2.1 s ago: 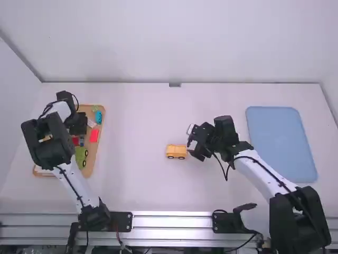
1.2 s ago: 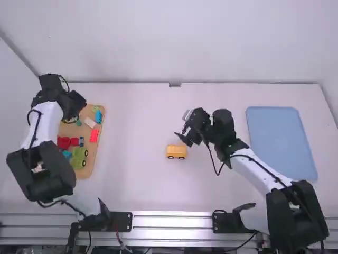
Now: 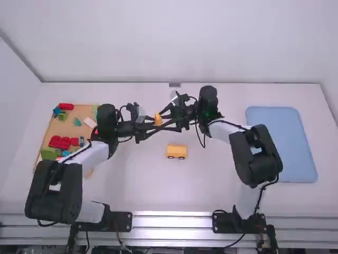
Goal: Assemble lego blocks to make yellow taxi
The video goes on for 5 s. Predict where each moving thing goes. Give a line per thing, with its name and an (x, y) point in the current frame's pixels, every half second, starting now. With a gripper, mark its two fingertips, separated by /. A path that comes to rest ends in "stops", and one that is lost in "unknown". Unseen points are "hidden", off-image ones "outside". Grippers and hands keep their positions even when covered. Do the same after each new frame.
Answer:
small yellow lego roof block: (158, 120) (158, 120) (161, 119) (160, 121) (150, 138) (151, 150) hidden (150, 148) stops
robot's left gripper: (160, 121)/(162, 127) (161, 123)/(162, 128) (147, 116)/(159, 127) (114, 115)/(136, 121) (87, 131)/(114, 132) (86, 135)/(113, 135) (86, 135)/(113, 135) (95, 128)/(121, 132) (136, 122)/(146, 140) (153, 139)/(153, 154) (147, 140)/(149, 154)
robot's right gripper: (160, 128)/(157, 118) (158, 123)/(157, 120) (166, 111)/(167, 108) (157, 120)/(160, 116) (150, 142)/(152, 137) (149, 152)/(150, 147) (147, 157)/(149, 138) (150, 129)/(157, 109) (176, 134)/(190, 117) (194, 142)/(208, 126) (195, 144)/(208, 127)

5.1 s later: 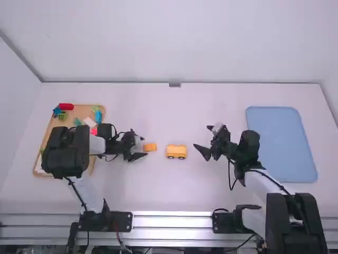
small yellow lego roof block: (150, 148) (150, 148) (153, 146) (155, 144) (159, 144) (164, 147) (169, 147) (172, 148) (173, 149) (174, 150) (175, 150)
robot's left gripper: (145, 139)/(148, 154) (148, 142)/(150, 154) (149, 144)/(150, 150) (150, 140)/(151, 146) (160, 144)/(161, 151) (163, 144)/(163, 150) (168, 143)/(168, 149) (172, 146)/(172, 152) (173, 146)/(173, 152) (174, 148)/(174, 154) (175, 149)/(174, 155)
robot's right gripper: (194, 144)/(206, 127) (192, 145)/(204, 127) (192, 145)/(204, 127) (189, 152)/(200, 134) (180, 161)/(186, 142) (176, 160)/(178, 142) (176, 157)/(177, 146) stops

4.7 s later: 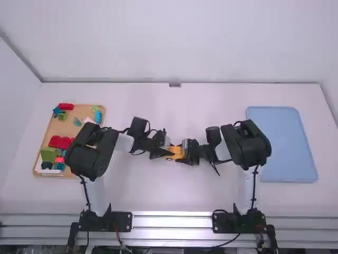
yellow lego car body with wheels: (175, 153) (176, 152) (177, 152) (176, 152) (175, 151) (193, 133) (242, 121) (283, 134) (276, 145) hidden hidden
small yellow lego roof block: (175, 150) (176, 150) (177, 149) (176, 150) (175, 148) (193, 130) (242, 119) (284, 132) (279, 144) hidden hidden
robot's left gripper: (175, 148)/(175, 154) (176, 149)/(175, 155) (177, 147)/(177, 153) (176, 146)/(176, 154) (162, 133)/(165, 152) (127, 116)/(142, 126) (120, 114)/(138, 121) (120, 113)/(138, 120) (119, 113)/(138, 119) (111, 102)/(133, 107) (95, 94)/(118, 97)
robot's right gripper: (175, 159)/(176, 148) (176, 159)/(176, 148) (177, 158)/(178, 147) (176, 158)/(177, 147) (176, 158)/(176, 147) (190, 136)/(194, 126) (237, 125)/(249, 121) (279, 136)/(293, 137) (267, 138)/(289, 142) (256, 123)/(281, 123) (241, 120)/(265, 117)

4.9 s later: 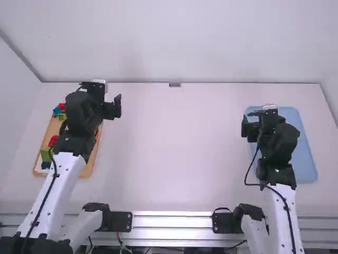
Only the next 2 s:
robot's left gripper: (96, 92)/(120, 95) (96, 105)/(113, 106) (102, 129)/(110, 130) (110, 145)/(110, 145) (109, 145)/(109, 145)
robot's right gripper: (245, 115)/(270, 112) (234, 133)/(250, 133) (235, 150)/(242, 150) (241, 145)/(243, 145) (243, 145)/(243, 145)

